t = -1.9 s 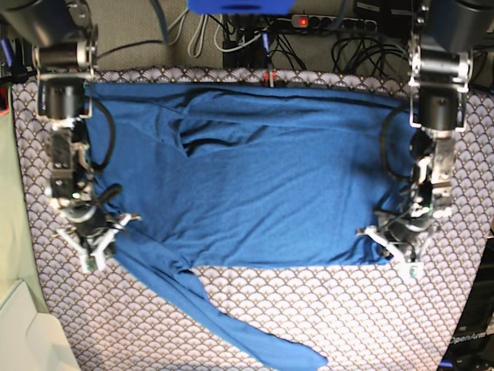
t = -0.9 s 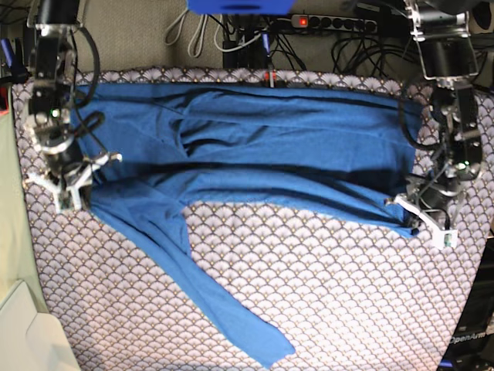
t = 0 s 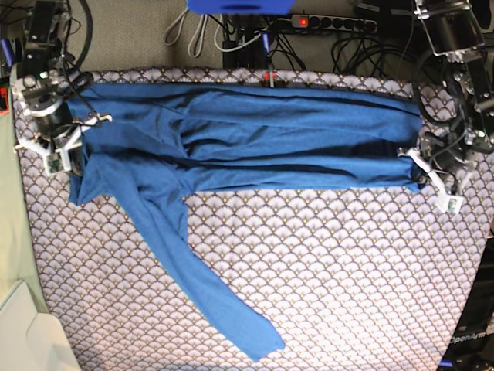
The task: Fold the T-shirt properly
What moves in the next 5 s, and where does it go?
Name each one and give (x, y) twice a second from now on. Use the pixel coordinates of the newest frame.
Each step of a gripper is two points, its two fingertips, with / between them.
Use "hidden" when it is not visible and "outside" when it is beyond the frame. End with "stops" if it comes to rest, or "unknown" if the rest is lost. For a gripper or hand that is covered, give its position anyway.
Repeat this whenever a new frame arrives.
blue long-sleeved T-shirt: (231, 157) (231, 157) (231, 157) (232, 158) (232, 158) (232, 156) (230, 152) (229, 149) stops
robot's left gripper: (415, 179)/(413, 179) (415, 181)/(413, 180) (415, 187)/(413, 187) (415, 193)/(413, 193) (415, 193)/(414, 193) (416, 193)/(414, 192) (421, 187)/(420, 187) (419, 170)/(417, 170) (414, 159)/(412, 158) (411, 174)/(410, 174) (396, 169)/(394, 169)
robot's right gripper: (83, 170)/(81, 171) (108, 177)/(92, 182) (110, 176)/(91, 182) (124, 169)/(105, 176) (114, 175)/(112, 175) (102, 160)/(100, 161) (104, 141)/(102, 142) (104, 130)/(103, 131) (106, 121)/(104, 121) (111, 115)/(109, 116) (109, 107)/(108, 108)

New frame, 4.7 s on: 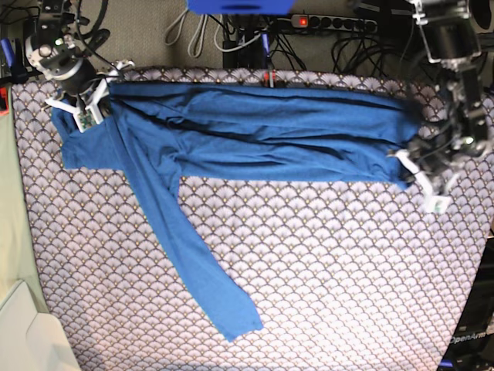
blue long-sleeved T-shirt: (226, 148) (226, 147) (227, 147) (227, 147) (227, 147) (227, 147) (227, 147) (227, 147) (227, 147) (231, 145) (235, 141)
robot's left gripper: (399, 178)/(397, 178) (399, 168)/(397, 168) (420, 165)/(392, 158) (424, 168)/(395, 161) (436, 170)/(408, 165) (437, 172)/(408, 168) (439, 186)/(410, 182) (438, 180)/(409, 176) (464, 175)/(437, 179) (470, 181)/(441, 184) (467, 172)/(439, 174)
robot's right gripper: (111, 112)/(109, 113) (107, 107)/(102, 110) (84, 125)/(57, 134) (101, 195)/(73, 205) (163, 265)/(140, 272) (177, 256)/(155, 260) (178, 255)/(156, 259) (180, 248)/(158, 252) (175, 252)/(173, 252) (223, 232)/(222, 233) (274, 172)/(272, 173)

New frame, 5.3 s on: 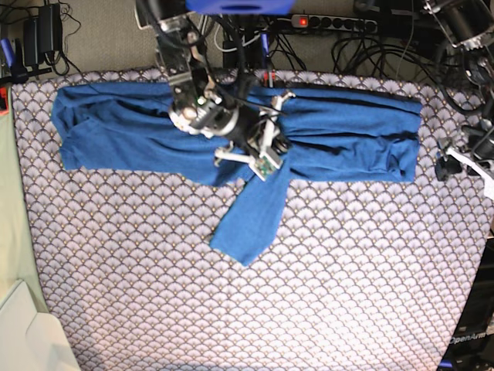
robot's left gripper: (465, 175)/(437, 178) (464, 175)/(436, 178) (462, 179)/(435, 181) (411, 230)/(385, 229) (262, 267)/(230, 249) (226, 234)/(199, 215) (219, 228)/(194, 208) (211, 224)/(189, 204) (207, 217)/(206, 217) (287, 235)/(286, 235) (372, 208)/(371, 208)
robot's right gripper: (289, 143)/(287, 144) (308, 126)/(307, 128) (311, 115)/(303, 123) (274, 127)/(254, 147) (147, 131)/(124, 142) (135, 118)/(112, 127) (126, 123)/(103, 131) (126, 123)/(103, 131) (126, 123)/(103, 131) (127, 129)/(104, 138) (127, 138)/(103, 146)

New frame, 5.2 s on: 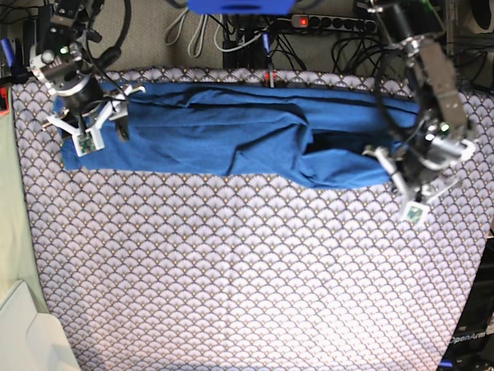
blue long-sleeved T-shirt: (238, 132) (238, 132) (238, 132) (238, 131) (238, 131) (238, 131) (237, 132) (236, 132) (235, 133) (232, 134) (214, 132)
robot's left gripper: (395, 190)/(394, 189) (420, 172)/(420, 172) (429, 153)/(428, 152) (419, 141)/(419, 141) (438, 149)/(402, 133) (427, 145)/(393, 131) (418, 145)/(386, 135) (403, 146)/(389, 142) (403, 155)/(400, 154) (395, 167)/(391, 166) (339, 169)/(335, 166)
robot's right gripper: (127, 137)/(104, 145) (127, 137)/(104, 145) (127, 136)/(104, 144) (127, 136)/(104, 145) (127, 136)/(104, 144) (128, 135)/(104, 143) (127, 136)/(104, 144) (127, 137)/(103, 145) (126, 137)/(103, 145) (123, 130)/(117, 132) (121, 130)/(119, 130)

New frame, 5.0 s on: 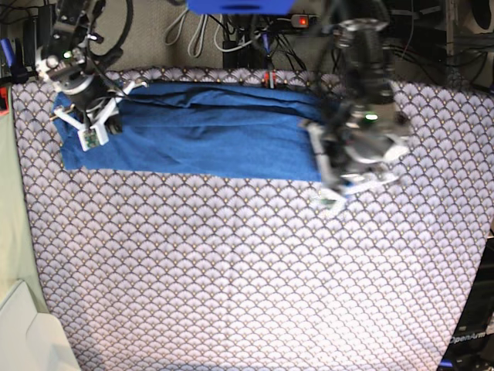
blue long-sleeved T-shirt: (212, 131) (200, 131) (195, 130) (191, 130) (187, 130) (182, 130) stops
robot's left gripper: (333, 170)/(329, 167) (276, 166)/(272, 164) (262, 146)/(258, 147) (242, 138)/(238, 140) (224, 145)/(220, 147) (202, 141)/(198, 143) (200, 142)/(189, 146) (190, 133)/(149, 141) (210, 151)/(208, 152) (232, 143)/(232, 143) (171, 148)/(171, 148)
robot's right gripper: (119, 130)/(117, 131) (102, 137)/(100, 138) (100, 142)/(98, 143) (100, 143)/(98, 143) (100, 142)/(99, 143) (101, 141)/(99, 141) stops

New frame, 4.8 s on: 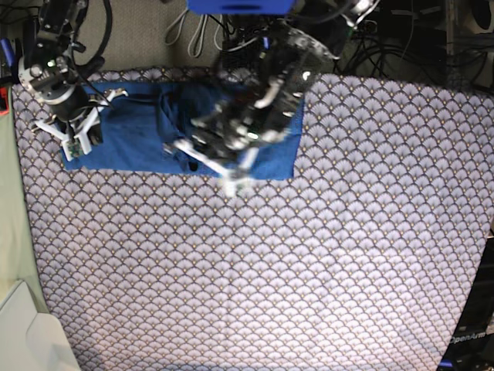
blue long-sleeved T-shirt: (182, 130) (182, 130) (182, 130) (182, 130) (182, 130) (183, 130) (184, 130) (187, 131) (205, 132) (227, 134) (236, 134)
robot's left gripper: (194, 141)/(194, 141) (218, 173)/(218, 173) (196, 159)/(196, 159) (251, 187)/(251, 187) (396, 138)/(391, 141) (436, 130)/(421, 141) (455, 124)/(442, 137) (474, 120)/(462, 134) outside outside outside
robot's right gripper: (101, 140)/(100, 141) (87, 136)/(85, 136) (86, 131)/(85, 131) (76, 132)/(55, 138) (68, 145)/(39, 148) (89, 135)/(61, 136) (89, 134)/(85, 134) (88, 142)/(85, 142) (158, 154)/(155, 155) (220, 167)/(216, 167) (261, 143)/(257, 143)

